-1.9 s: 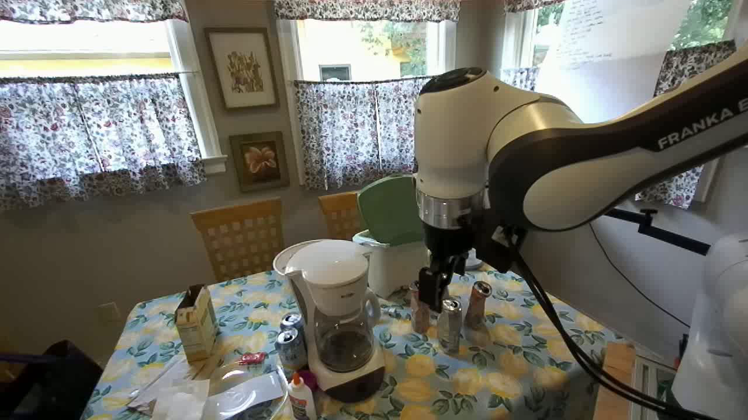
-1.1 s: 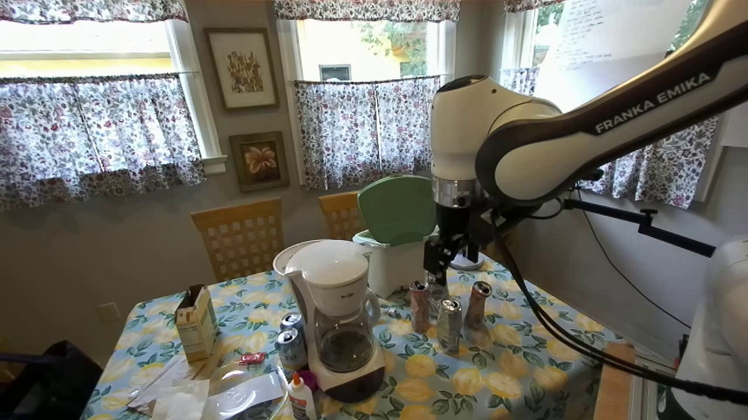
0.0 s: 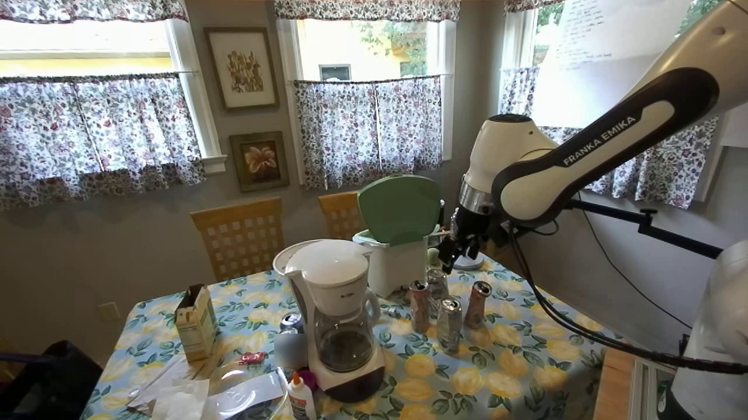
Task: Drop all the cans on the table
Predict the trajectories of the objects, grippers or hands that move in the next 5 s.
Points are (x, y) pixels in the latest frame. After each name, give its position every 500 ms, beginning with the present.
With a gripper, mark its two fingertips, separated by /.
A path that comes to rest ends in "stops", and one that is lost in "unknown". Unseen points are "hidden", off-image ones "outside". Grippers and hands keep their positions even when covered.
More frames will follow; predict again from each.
tall silver can: (450, 327) (450, 327) (450, 327) (450, 327) (450, 327) (450, 327) (452, 329) (453, 330) (458, 345) (469, 378) (470, 383)
gripper: (471, 257)/(447, 271) (475, 255)/(452, 269) (482, 252)/(464, 269) (472, 267)/(465, 275) (460, 277)/(460, 277) (448, 289)/(448, 289) (436, 304)/(436, 304) (442, 305)/(442, 305) (455, 302)/(454, 303) (466, 301)/(466, 302) (475, 293)/(475, 293)

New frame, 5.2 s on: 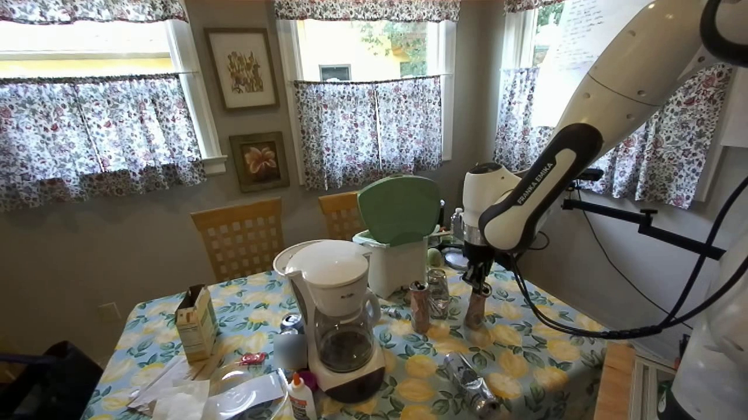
gripper: (477, 291)/(477, 291) (480, 291)/(480, 292) (486, 290)/(486, 290) (519, 286)/(519, 286) (518, 269)/(518, 269) (486, 244)/(486, 244) (456, 244)/(456, 244) (444, 263)/(444, 264) (444, 264)/(444, 264) (439, 268)/(439, 268) (430, 272)/(429, 272)

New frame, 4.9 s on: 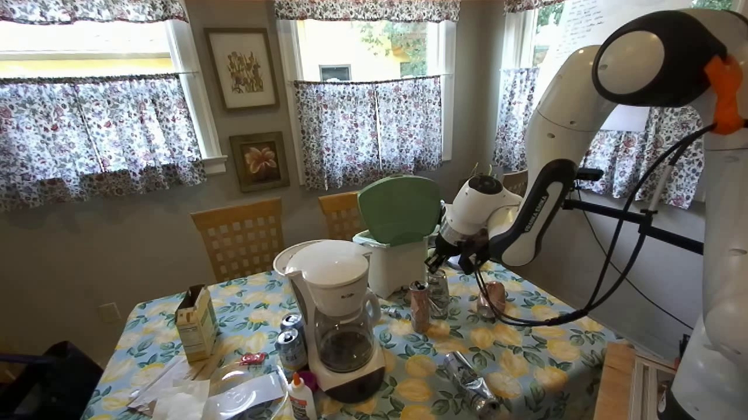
slim pink can: (420, 307) (420, 307) (410, 313) (406, 315) (402, 348) (400, 354) stops
gripper: (432, 272)/(432, 272) (424, 281)/(424, 281) (415, 289)/(415, 289) (406, 291)/(406, 291) (408, 305)/(407, 305) (424, 282)/(424, 283) (433, 276)/(433, 276) (436, 277)/(436, 277) (443, 274)/(443, 274) (449, 270)/(449, 270) (451, 271)/(451, 272)

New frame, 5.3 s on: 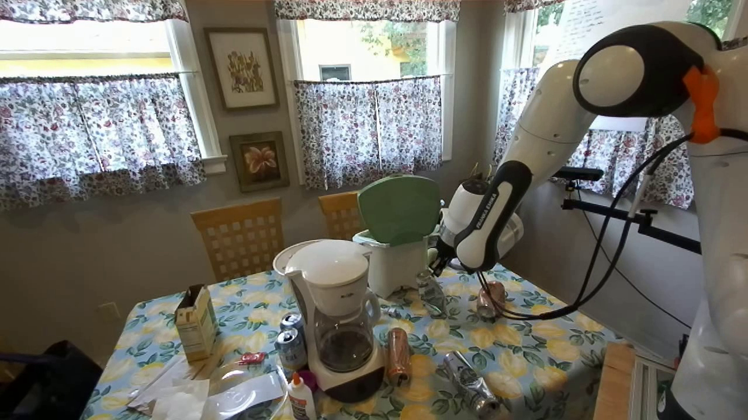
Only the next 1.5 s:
dented silver can: (431, 294) (423, 297) (414, 299) (408, 301)
gripper: (437, 274)/(437, 274) (423, 281)/(422, 281) (430, 281)/(430, 281) (455, 273)/(443, 280)

